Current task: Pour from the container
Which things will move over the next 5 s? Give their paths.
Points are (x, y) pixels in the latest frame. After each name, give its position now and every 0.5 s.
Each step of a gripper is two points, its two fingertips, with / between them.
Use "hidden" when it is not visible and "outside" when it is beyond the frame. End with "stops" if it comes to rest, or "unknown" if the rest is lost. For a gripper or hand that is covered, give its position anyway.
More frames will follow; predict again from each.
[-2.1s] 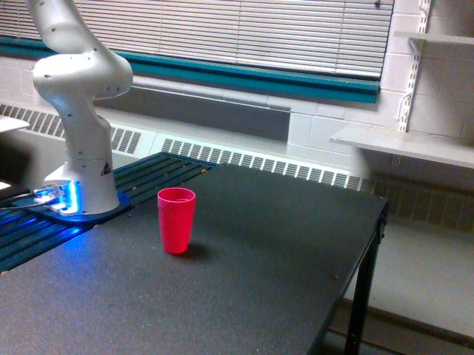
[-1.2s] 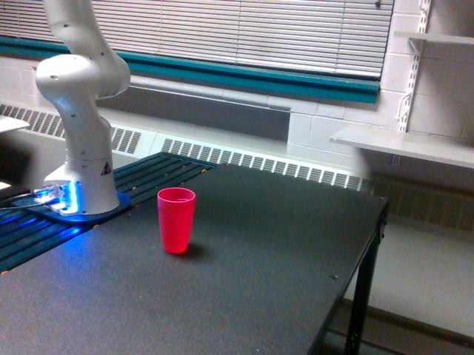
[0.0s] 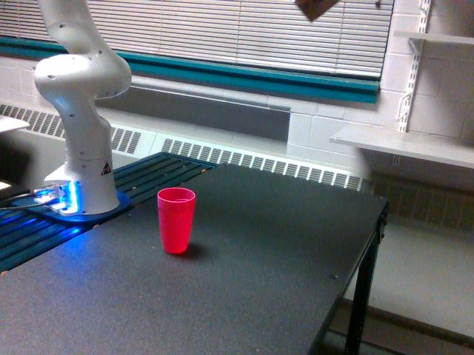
clear plastic container: (325, 0) (288, 17) (254, 39) (218, 50) (193, 70) (170, 82) (169, 89) (168, 96) (164, 100) (157, 101) (153, 106)
white robot gripper: outside (278, 18)/(290, 13) (242, 41)/(255, 34) (203, 54)/(221, 47) (176, 75)/(201, 76) (153, 85)/(179, 89) (153, 92)/(176, 94) (152, 100)/(173, 100) (149, 104)/(168, 104) (141, 104)/(162, 104) (138, 109)/(159, 108)

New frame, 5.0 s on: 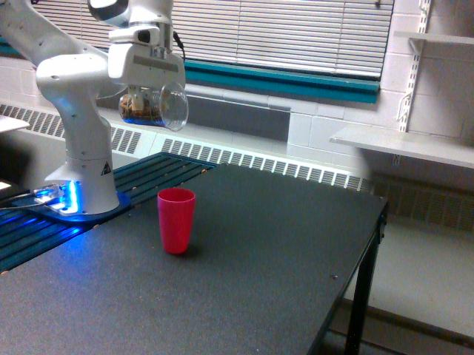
clear plastic container: (153, 106) (152, 113) (151, 117) (149, 121) (147, 125) stops
white robot gripper: (138, 109)/(159, 108) (136, 116)/(157, 114) (135, 120)/(156, 118) (133, 123)/(154, 122) (131, 125)/(153, 125) stops

